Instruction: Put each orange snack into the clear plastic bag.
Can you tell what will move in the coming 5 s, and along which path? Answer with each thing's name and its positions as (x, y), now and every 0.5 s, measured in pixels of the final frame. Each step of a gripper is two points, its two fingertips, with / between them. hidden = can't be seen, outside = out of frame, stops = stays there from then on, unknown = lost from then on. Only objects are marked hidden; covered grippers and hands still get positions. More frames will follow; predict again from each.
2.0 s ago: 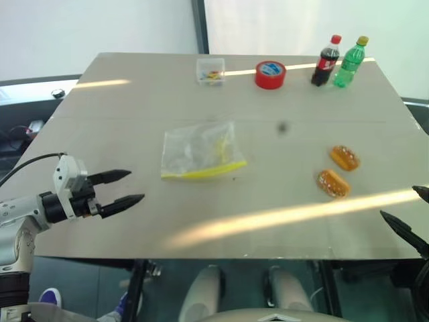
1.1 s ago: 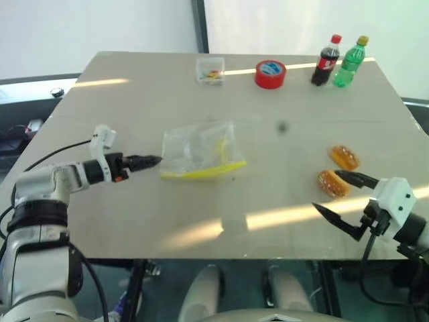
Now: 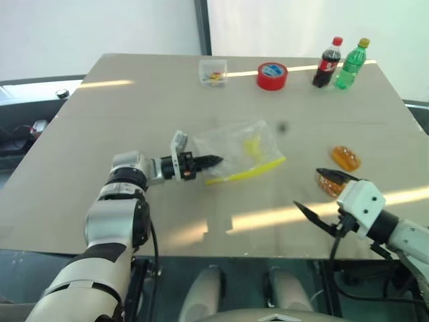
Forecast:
clear plastic bag with yellow zipper: (238, 152) (241, 144) (244, 135) (246, 137) (250, 134) (254, 131) (255, 131) (255, 127) (254, 127) (249, 130) (243, 134)
left gripper: (222, 158)/(223, 160) (227, 147)/(228, 149) (232, 134)/(233, 136) (232, 136)/(236, 142) (233, 137)/(241, 148) (235, 137)/(245, 153) (237, 144)/(241, 146) (233, 139)/(236, 142) (232, 138)/(235, 142) (232, 143)/(235, 146) (232, 148)/(235, 152)
right gripper: (294, 201)/(316, 169) (282, 177)/(295, 152) (275, 154)/(278, 138) (273, 139)/(276, 135) (273, 131)/(276, 128) (273, 123)/(276, 121) (276, 127)/(278, 124) (285, 136)/(296, 131) (266, 131)/(270, 127) (262, 140)/(264, 135) (257, 149)/(258, 144)

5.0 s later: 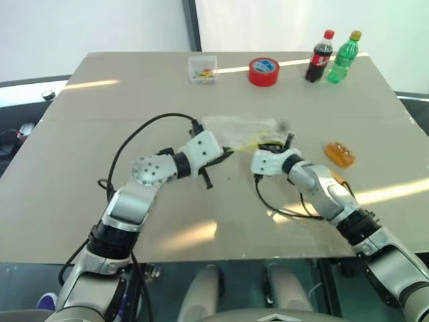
clear plastic bag with yellow zipper: (243, 134) (239, 132) (241, 125) (242, 126) (243, 126) (246, 127) (249, 127) (247, 134) (246, 137) (247, 140) (262, 142)
orange bread roll: (333, 183) (333, 183) (333, 183) (330, 181) (328, 179) (288, 150) (276, 141) (288, 148) (272, 145) (262, 146) (270, 148)
left gripper: (232, 148)/(235, 152) (227, 145)/(230, 148) (221, 140)/(224, 143) (221, 141)/(224, 143) (221, 141)/(225, 144) (225, 141)/(228, 144) (228, 149)/(231, 152) (226, 148)/(229, 151) (231, 153)/(234, 156) (236, 156)/(238, 159) (240, 150)/(242, 153)
right gripper: (257, 149)/(258, 144) (255, 147)/(267, 130) (300, 164)/(326, 142) (311, 185)/(335, 169) (319, 184)/(333, 175) (279, 156)/(295, 144) (268, 149)/(283, 136) (280, 156)/(295, 142) (265, 153)/(279, 140) (255, 154)/(271, 140) (259, 154)/(276, 138)

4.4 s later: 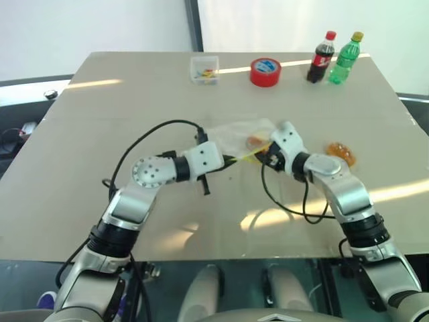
clear plastic bag with yellow zipper: (244, 140) (259, 141) (273, 143) (284, 140) (258, 114) (248, 126) (249, 133) (250, 132) (248, 132) (247, 134) (243, 141)
orange bread roll: (260, 146) (268, 147) (276, 149) (278, 147) (248, 118) (246, 124) (249, 129) (250, 130) (251, 130) (249, 131) (251, 135)
orange bread roll: (344, 158) (344, 158) (344, 158) (344, 158) (344, 158) (341, 153) (340, 152) (345, 150) (300, 140) (280, 140) (267, 147)
left gripper: (235, 157)/(237, 160) (239, 151)/(241, 154) (244, 145)/(245, 148) (247, 139)/(248, 142) (232, 104)/(233, 107) (225, 130)/(226, 134) (232, 140)/(234, 144) (231, 138)/(232, 142) (230, 138)/(231, 141) (232, 143)/(233, 147) (228, 152)/(230, 155)
right gripper: (254, 154)/(269, 140) (258, 154)/(275, 139) (262, 154)/(280, 137) (258, 154)/(276, 133) (241, 124)/(261, 102) (251, 150)/(269, 127) (310, 158)/(332, 141) (334, 156)/(350, 143) (293, 146)/(306, 137) (274, 147)/(286, 138) (256, 150)/(270, 140)

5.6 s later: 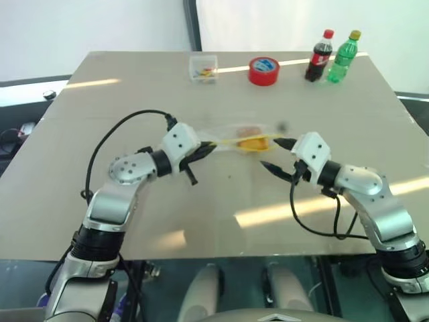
clear plastic bag with yellow zipper: (243, 138) (248, 131) (252, 123) (261, 107) (259, 149) (259, 149) (260, 147) stops
orange bread roll: (249, 134) (259, 128) (270, 121) (280, 107) (273, 146) stops
orange bread roll: (253, 143) (259, 139) (267, 134) (273, 114) (276, 157) stops
left gripper: (213, 142)/(217, 145) (216, 125)/(219, 128) (218, 105)/(221, 108) (223, 87)/(225, 90) (228, 151)/(229, 155) (231, 151)/(232, 155) (234, 150)/(235, 154) stops
right gripper: (260, 161)/(273, 140) (279, 137)/(288, 120) (291, 111)/(295, 101) (306, 91)/(308, 85) (297, 161)/(303, 151) (267, 165)/(278, 142) (249, 161)/(256, 142) (237, 159)/(241, 143) (238, 156)/(240, 147) (239, 155)/(239, 150) (235, 163)/(239, 142)

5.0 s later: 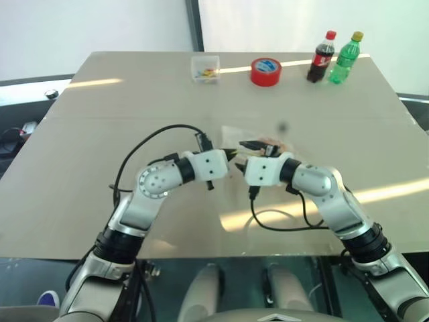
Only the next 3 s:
clear plastic bag with yellow zipper: (261, 145) (261, 144) (263, 144) (265, 147) (268, 132) (269, 111) (261, 152)
orange bread roll: (273, 146) (273, 145) (272, 145) (274, 144) (280, 134) (285, 113) (279, 147)
orange bread roll: (276, 155) (276, 154) (276, 154) (278, 156) (285, 136) (287, 116) (280, 156)
left gripper: (237, 150)/(238, 153) (236, 148)/(237, 152) (238, 150)/(239, 155) (237, 148)/(237, 152) (233, 117)/(235, 121) (232, 94)/(233, 98) (216, 167)/(222, 191)
right gripper: (235, 163)/(239, 142) (236, 156)/(238, 148) (247, 155)/(247, 150) (291, 154)/(292, 149) (308, 119)/(310, 113) (317, 107)/(320, 101) (312, 184)/(328, 162)

